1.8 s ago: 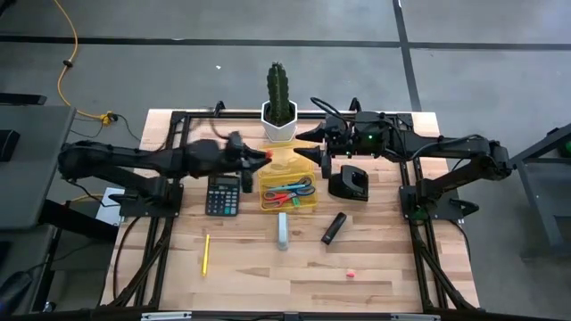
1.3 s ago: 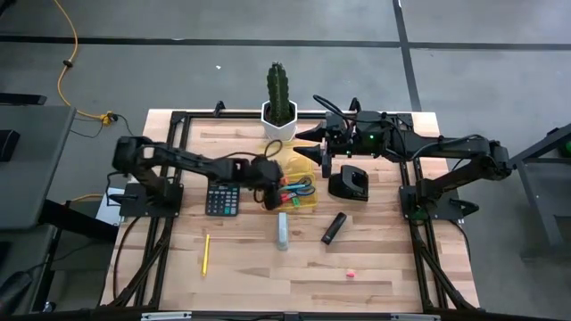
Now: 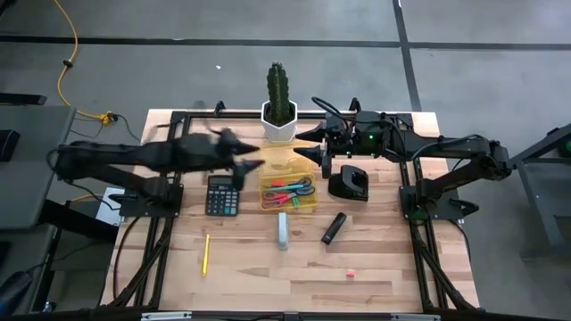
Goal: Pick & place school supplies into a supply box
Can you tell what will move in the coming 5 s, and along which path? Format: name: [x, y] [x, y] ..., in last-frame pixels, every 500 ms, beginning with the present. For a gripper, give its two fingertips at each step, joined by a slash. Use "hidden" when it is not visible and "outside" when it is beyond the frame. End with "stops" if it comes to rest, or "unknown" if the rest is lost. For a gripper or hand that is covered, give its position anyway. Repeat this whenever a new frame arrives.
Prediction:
pink eraser: [350, 274] [350, 274] [350, 274] [350, 274] hidden hidden hidden hidden hidden [298, 167] [297, 167]
robot's left gripper: [260, 150]/[265, 162] [233, 145]/[232, 160] [234, 145]/[233, 160] [234, 144]/[233, 160] [234, 144]/[233, 160] [233, 144]/[233, 160] [234, 144]/[233, 160] [234, 144]/[233, 160] [233, 141]/[234, 156] [240, 150]/[242, 164] [242, 153]/[244, 166]
robot's right gripper: [294, 149]/[295, 138] [294, 150]/[296, 139] [316, 198]/[318, 189] [364, 267]/[369, 257] [355, 284]/[359, 273] [351, 278]/[357, 268] [356, 271]/[359, 267] [360, 264]/[360, 263] [334, 236]/[334, 235] [301, 170]/[301, 170] [297, 167]/[297, 167]

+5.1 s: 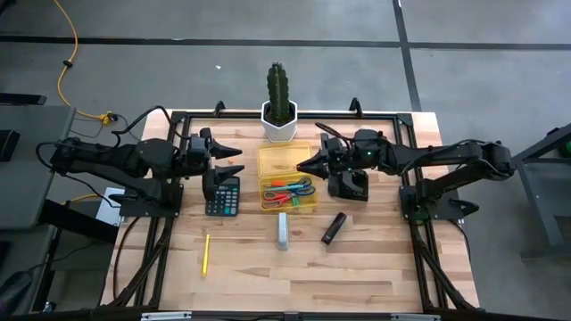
robot's left gripper: [242, 153]/[244, 166] [242, 151]/[244, 164] [241, 150]/[244, 163] [241, 149]/[244, 162] [242, 151]/[244, 165] [242, 151]/[244, 164] [237, 133]/[244, 143] [222, 145]/[234, 145] [224, 159]/[235, 156] [225, 167]/[235, 162] [223, 162]/[233, 157]
robot's right gripper: [297, 168]/[297, 168] [299, 193]/[300, 192] [309, 198]/[309, 197] [308, 199]/[310, 195] [302, 181]/[304, 173] [307, 158]/[305, 146] stops

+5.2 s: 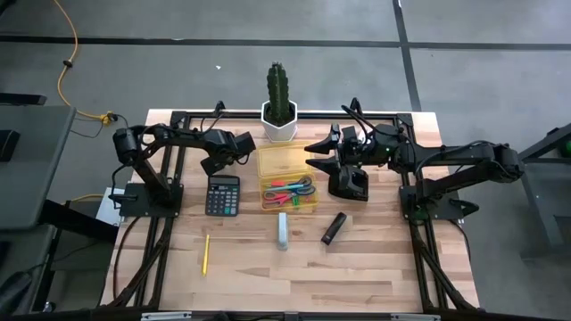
robot's left gripper: [223, 161]/[232, 156] [227, 160]/[230, 159] [229, 154]/[230, 154] [229, 122]/[229, 122] [233, 147]/[233, 147] [240, 152]/[240, 153] [244, 154]/[244, 155] [282, 172]/[282, 172] [305, 191]/[305, 191] [305, 197]/[305, 197] [304, 192]/[306, 200]

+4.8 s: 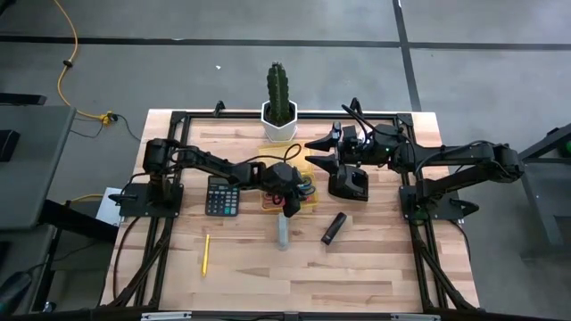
yellow pen: [206, 255] [206, 255] [206, 255] [206, 255] [206, 255] [206, 255] [207, 254] [211, 250] [221, 232] [259, 157] [260, 153]
robot's left gripper: [304, 195]/[305, 199] [292, 170]/[296, 179] [255, 142]/[256, 152] [248, 158]/[249, 168] [249, 182]/[249, 187] [210, 236]/[217, 238] [202, 247]/[211, 248] [202, 247]/[203, 247] [229, 232]/[229, 232] [258, 155]/[258, 155] [259, 147]/[259, 148]

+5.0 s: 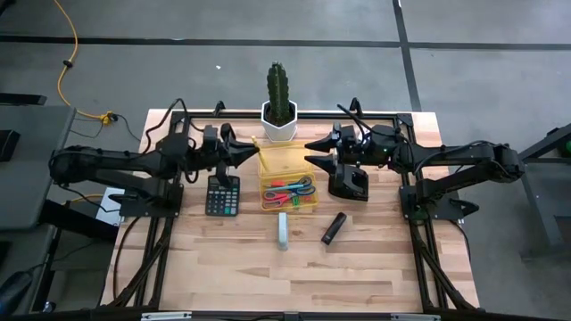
yellow pen: [260, 153] [273, 157] [287, 160] [297, 183] [302, 235] [303, 235] [302, 235] [302, 235] [302, 235] [309, 215] [315, 193]
robot's left gripper: [259, 147]/[259, 148] [287, 155]/[287, 155] [295, 160]/[295, 160] [297, 159]/[297, 159] [288, 152]/[288, 152] [266, 139]/[266, 139] stops
robot's right gripper: [304, 157]/[304, 147] [291, 175]/[291, 165] [289, 171]/[290, 161] [289, 166]/[289, 163] [295, 162]/[295, 162] [305, 197]/[305, 197] [305, 228]/[301, 221] [308, 237]/[301, 228] [308, 235]/[303, 230] [308, 230]/[308, 229] [317, 201]/[317, 200]

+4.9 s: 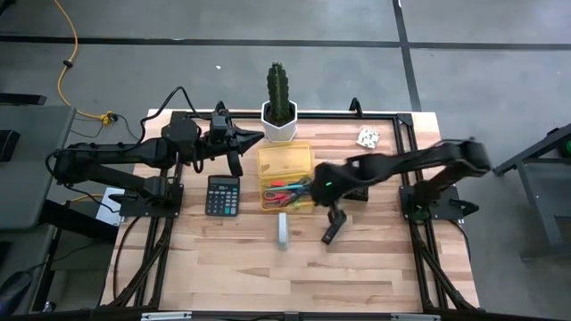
yellow pen: [315, 199] [314, 169] [312, 154] [307, 157] [298, 179] [291, 201] stops
robot's left gripper: [264, 134]/[264, 134] [261, 142]/[261, 142] [264, 160]/[264, 160] [263, 160]/[263, 160] [262, 157]/[262, 157] stops
robot's right gripper: [314, 206]/[314, 205] [313, 172]/[313, 172] [311, 155]/[311, 155] [311, 154]/[311, 154] [289, 178]/[289, 178] [292, 193]/[292, 193] [291, 201]/[292, 193] [301, 175]/[302, 164] [324, 155]/[324, 147] [326, 144]/[331, 141] [364, 144]/[374, 146]

